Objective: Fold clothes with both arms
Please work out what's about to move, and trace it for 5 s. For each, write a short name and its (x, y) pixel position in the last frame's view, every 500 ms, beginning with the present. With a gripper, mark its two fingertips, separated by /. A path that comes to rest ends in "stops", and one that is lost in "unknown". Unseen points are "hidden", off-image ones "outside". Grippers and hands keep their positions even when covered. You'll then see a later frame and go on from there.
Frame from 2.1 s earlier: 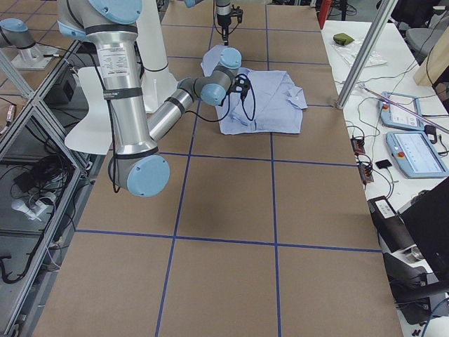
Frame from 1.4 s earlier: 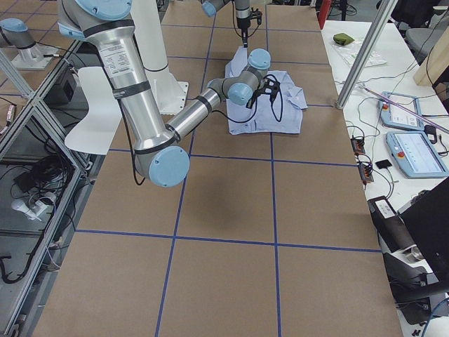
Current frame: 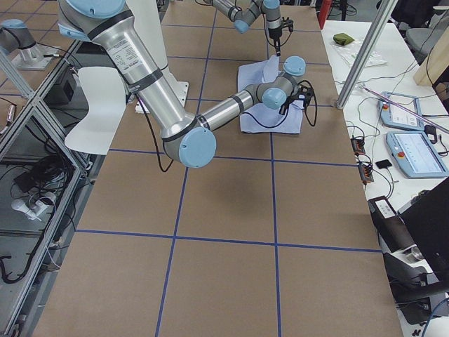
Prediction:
light blue shirt: (271, 98) (271, 98) (271, 98) (271, 99) (271, 99) (271, 99) (271, 99) (270, 100) (269, 101) (267, 102) (255, 110)
robot's right gripper: (283, 113)/(283, 113) (284, 113)/(284, 114) (284, 113)/(284, 114) (285, 114)/(282, 122) (275, 111)/(270, 126) (254, 117)/(251, 132) (247, 122)/(243, 135) (247, 126)/(245, 135) (246, 131)/(246, 131) (243, 130)/(242, 130) (225, 131)/(225, 131)

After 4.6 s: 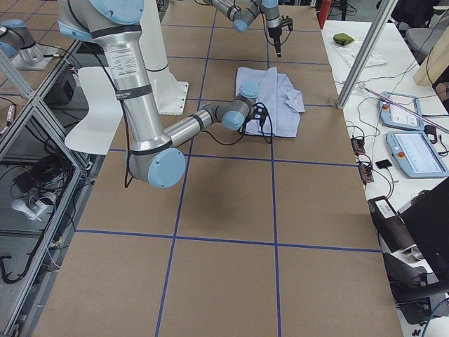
light blue shirt: (267, 102) (253, 111) (240, 118) (228, 120) (216, 122) stops
robot's left gripper: (278, 49)/(279, 57) (279, 49)/(279, 57) (276, 52)/(277, 60) (274, 54)/(275, 62) (272, 55)/(272, 63) (247, 65)/(247, 71) (228, 75)/(230, 81) (227, 78)/(229, 84) (228, 80)/(231, 86) (229, 81)/(232, 87) (230, 85)/(231, 86)
robot's right gripper: (241, 130)/(241, 131) (223, 131)/(223, 131) (193, 125)/(193, 125) (172, 118)/(172, 118) (176, 111)/(175, 117) (201, 100)/(198, 117) (217, 98)/(213, 115) (222, 97)/(218, 114) stops

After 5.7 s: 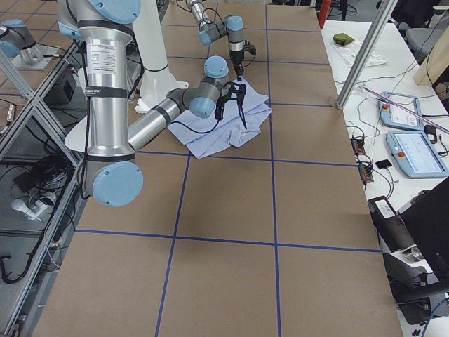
light blue shirt: (222, 119) (233, 115) (243, 111) (253, 108) (257, 107) stops
robot's left gripper: (238, 81)/(238, 81) (261, 80)/(261, 80) (282, 81)/(282, 81) (294, 84)/(294, 84) (297, 83)/(297, 83) (298, 82)/(298, 82) (300, 73)/(304, 77) (290, 57)/(292, 61) (281, 51)/(282, 55) stops
robot's right gripper: (225, 100)/(221, 118) (230, 101)/(226, 119) (233, 103)/(229, 120) (234, 103)/(230, 120) (236, 103)/(231, 121) (236, 103)/(232, 121) (240, 98)/(237, 116) (245, 92)/(241, 107) (254, 85)/(252, 97) (260, 82)/(259, 93) (260, 86)/(261, 94)

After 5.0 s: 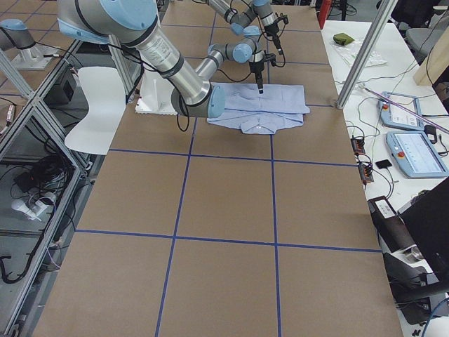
robot's left gripper: (280, 51)/(281, 55) (274, 48)/(274, 52) stops
robot's right gripper: (260, 86)/(261, 94) (257, 91)/(259, 98) (254, 94)/(257, 100) (254, 97)/(257, 102) (255, 96)/(257, 101) (254, 96)/(257, 101) (254, 96)/(256, 101) (254, 96)/(256, 101) (255, 98)/(256, 100) (257, 97)/(257, 97) (257, 106)/(258, 106)

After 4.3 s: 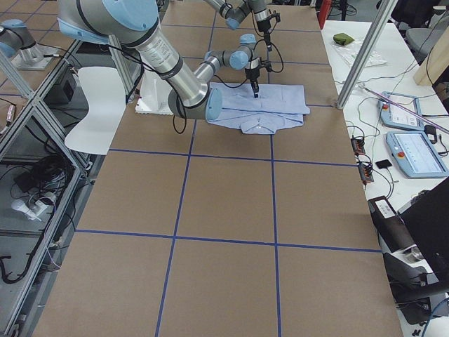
robot's left gripper: (270, 48)/(270, 52) (270, 48)/(270, 52) (271, 48)/(271, 51) (271, 48)/(271, 51) (271, 48)/(271, 51) (256, 55)/(257, 56) (228, 71)/(232, 72) (213, 83)/(216, 86) stops
robot's right gripper: (256, 98)/(256, 98) (258, 100)/(258, 100) (258, 114)/(258, 114) (258, 127)/(258, 131) (258, 117)/(259, 128) (255, 104)/(256, 117) (245, 98)/(244, 112) (239, 94)/(238, 109) stops

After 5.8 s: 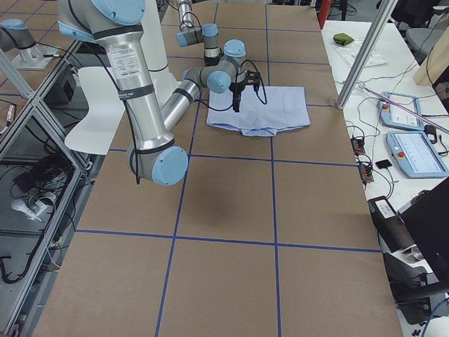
robot's right gripper: (239, 97)/(237, 112) (238, 97)/(236, 111) (231, 97)/(227, 111) (220, 100)/(215, 113) (216, 107)/(210, 119) (215, 115)/(209, 126) stops

